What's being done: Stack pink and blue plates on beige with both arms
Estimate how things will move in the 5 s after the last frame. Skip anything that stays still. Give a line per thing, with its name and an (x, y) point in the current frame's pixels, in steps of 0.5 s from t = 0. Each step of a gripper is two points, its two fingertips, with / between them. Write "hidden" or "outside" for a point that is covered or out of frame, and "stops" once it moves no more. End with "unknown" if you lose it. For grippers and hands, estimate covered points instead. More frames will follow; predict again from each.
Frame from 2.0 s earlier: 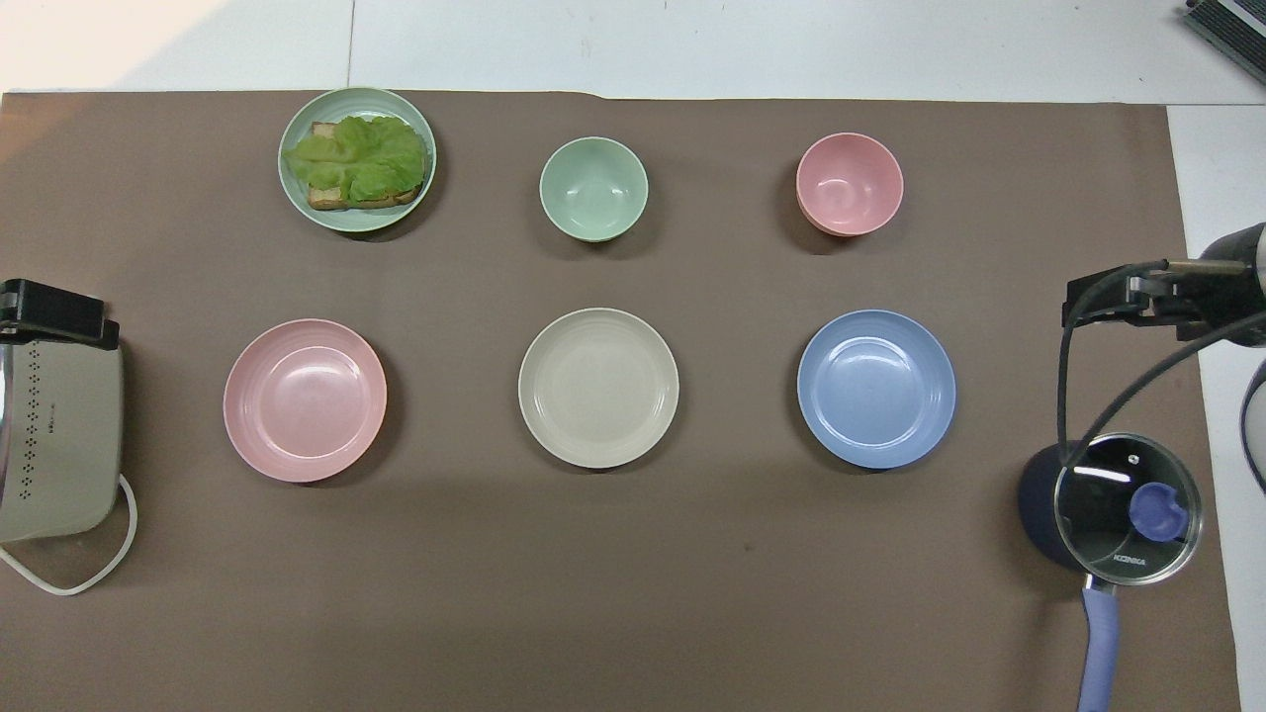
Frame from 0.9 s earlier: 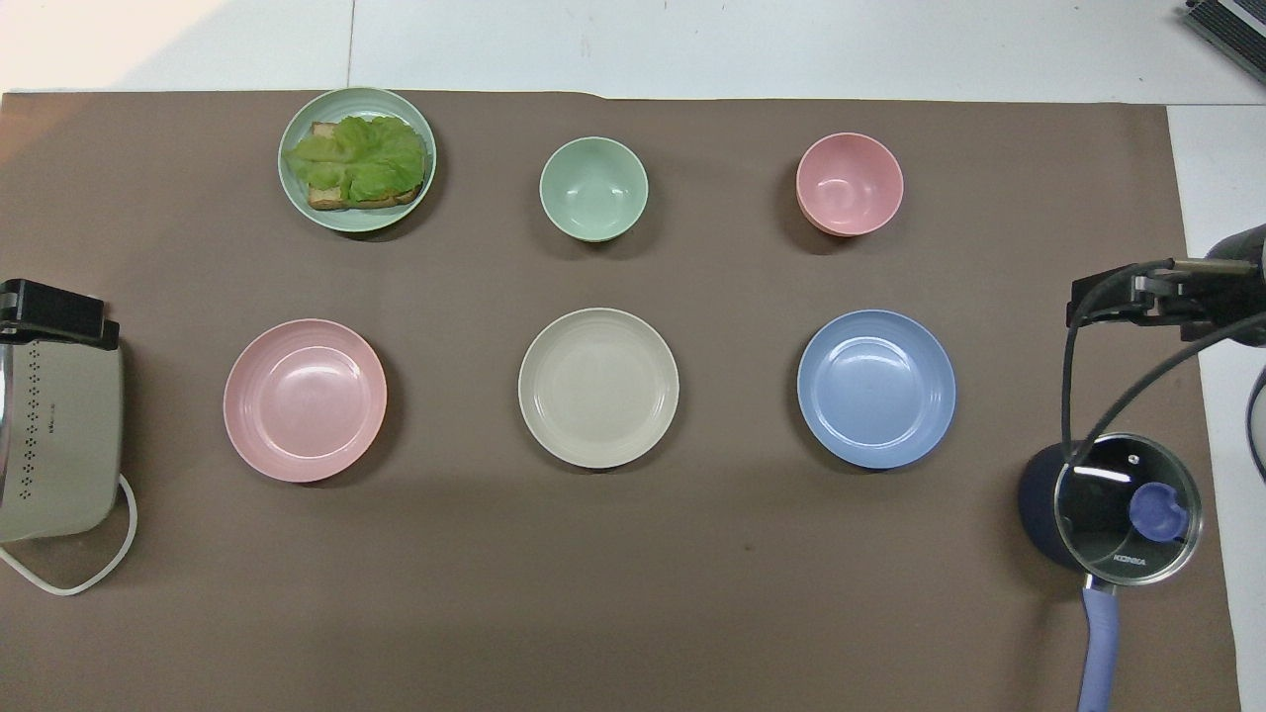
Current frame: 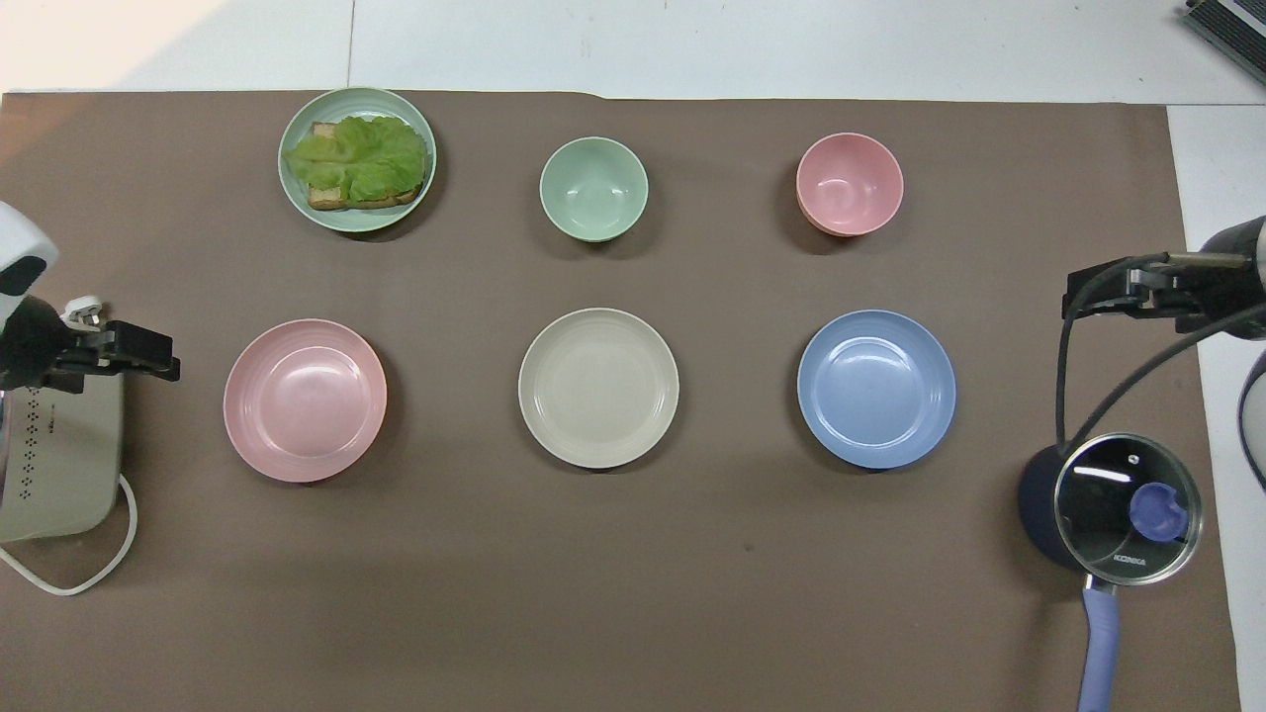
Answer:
pink plate: (305, 400) (305, 400) (305, 400) (309, 409) (301, 402) (403, 380) (531, 387) (595, 393) stops
robot's left gripper: (167, 368)/(75, 381) (230, 394)/(154, 408) (258, 415)/(186, 428) (236, 427)/(224, 429) (211, 411)/(207, 412) (303, 396)/(299, 397) (463, 410)/(459, 411) (524, 419)/(521, 421) (539, 398)/(492, 420) (406, 335)/(333, 354) (230, 324)/(138, 330)
robot's right gripper: (1182, 318)/(1073, 306) (1180, 317)/(1071, 306) (1178, 317)/(1069, 306) (1177, 317)/(1068, 306) (1176, 317)/(1068, 306) (1176, 317)/(1068, 306) (1175, 318)/(1067, 307) (1175, 318)/(1067, 307) (1175, 318)/(1067, 307) (1146, 319)/(1043, 308) (1057, 335)/(972, 326)

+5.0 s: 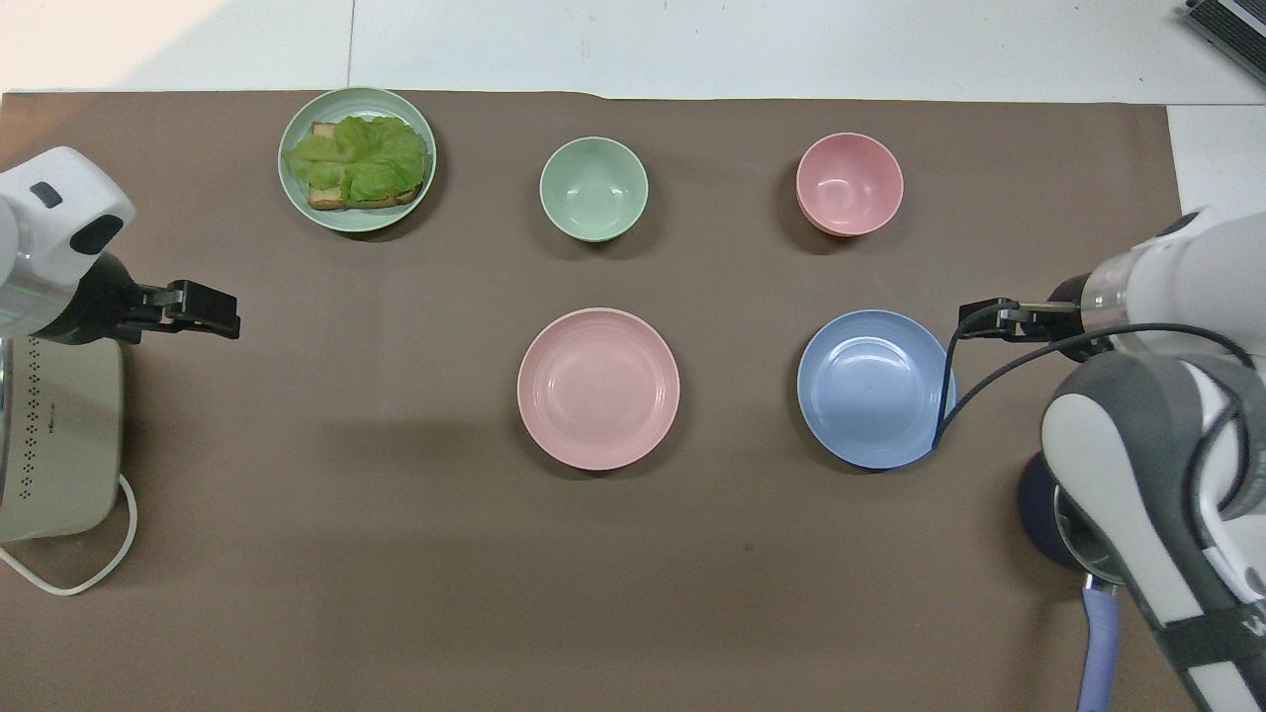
blue plate: (876, 388) (876, 388) (876, 388) (870, 382) (864, 378) (870, 366) (744, 364) (636, 374) (603, 376) (601, 383) (600, 385)
robot's left gripper: (230, 324)/(137, 330) (159, 317)/(49, 317) (154, 318)/(43, 317) (154, 318)/(43, 317) (136, 323)/(23, 323) (92, 323)/outside stops
robot's right gripper: (1056, 336)/(971, 327) (1002, 355)/(930, 349) (984, 372)/(923, 366) (953, 377)/(935, 375) (946, 380)/(944, 380) (969, 363)/(966, 363) (842, 366)/(840, 365) (732, 369)/(729, 369) (691, 369)/(688, 369) (690, 374)/(688, 374) (689, 366)/(675, 366)

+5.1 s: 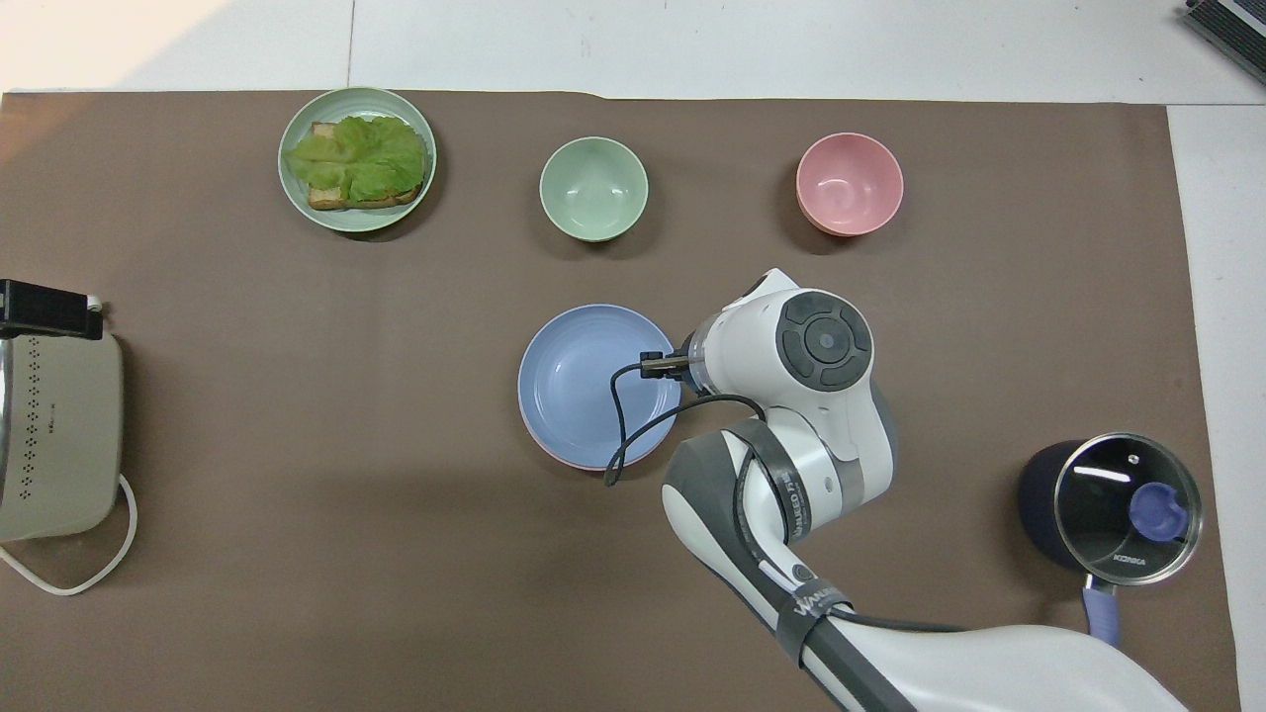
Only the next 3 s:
robot's right gripper: (694, 365)/(670, 366) (733, 355)/(662, 355) (911, 312)/(830, 295) (1110, 279)/(1015, 260) (1161, 299)/(1056, 279) (1173, 302)/(1067, 281) (1179, 302)/(1073, 280)

